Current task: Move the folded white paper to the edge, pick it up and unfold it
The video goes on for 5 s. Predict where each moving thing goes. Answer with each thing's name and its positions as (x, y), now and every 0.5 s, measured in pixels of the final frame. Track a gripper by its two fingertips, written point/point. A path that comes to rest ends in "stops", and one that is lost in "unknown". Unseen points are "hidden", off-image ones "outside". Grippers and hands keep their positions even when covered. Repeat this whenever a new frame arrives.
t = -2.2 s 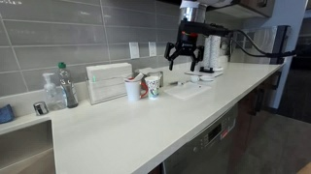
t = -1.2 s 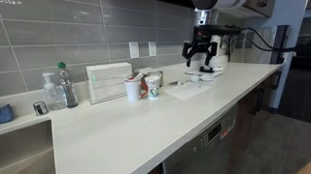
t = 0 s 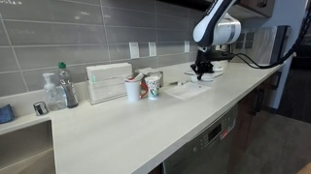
white paper: (188, 90) (188, 90) (188, 90) (188, 90) (189, 91) (200, 92) (215, 94) (225, 95) stops
gripper: (199, 79)/(198, 79) (197, 80)/(197, 80) (195, 85)/(195, 85) (191, 88)/(191, 88) (191, 90)/(191, 90) (202, 91)/(202, 91) (219, 93)/(219, 93) (228, 94)/(228, 94) (230, 93)/(229, 94) (228, 87)/(226, 89) (240, 84)/(234, 81)

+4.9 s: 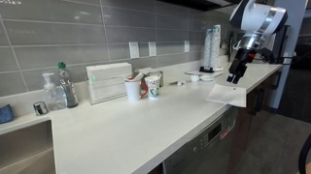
gripper: (234, 84)/(229, 83) (248, 85)/(240, 79) (247, 89)/(239, 78) (251, 94)/(243, 82) (251, 101)/(244, 89) (242, 99)/(238, 90) (242, 100)/(239, 93) (242, 99)/(240, 95) (240, 97)/(240, 97) (240, 98)/(239, 96) (242, 99)/(241, 95)

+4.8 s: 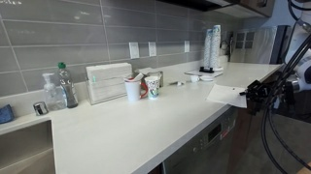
white paper: (227, 96) (227, 96) (227, 96) (226, 95) (223, 91) (211, 83) (207, 81) (211, 78) (213, 78) (210, 82) (204, 86)
gripper: (241, 99)/(240, 95) (243, 99)/(243, 96) (244, 100)/(243, 97) (241, 96)/(241, 96) (237, 85)/(237, 85) (219, 71)/(219, 71) (209, 66)/(208, 66) (212, 62)/(211, 62) (214, 63)/(214, 63) (211, 68)/(211, 68) (205, 75)/(205, 75)

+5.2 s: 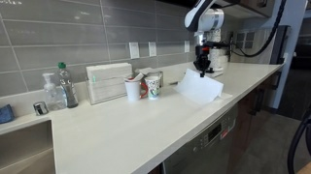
gripper: (203, 77)/(203, 77) (199, 83)/(198, 83) (197, 84)/(193, 85) (200, 82)/(192, 85) (209, 82)/(207, 86) (204, 80)/(207, 84) (202, 79)/(206, 83) (196, 81)/(203, 85) (193, 83)/(200, 88) (192, 87)/(200, 91) (191, 89)/(199, 93)

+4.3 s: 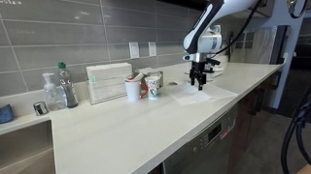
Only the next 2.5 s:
gripper: (193, 85)/(200, 90) (192, 89)/(199, 94) (192, 88)/(199, 92) (195, 80)/(201, 82) (208, 74)/(209, 75) (216, 64)/(211, 65)

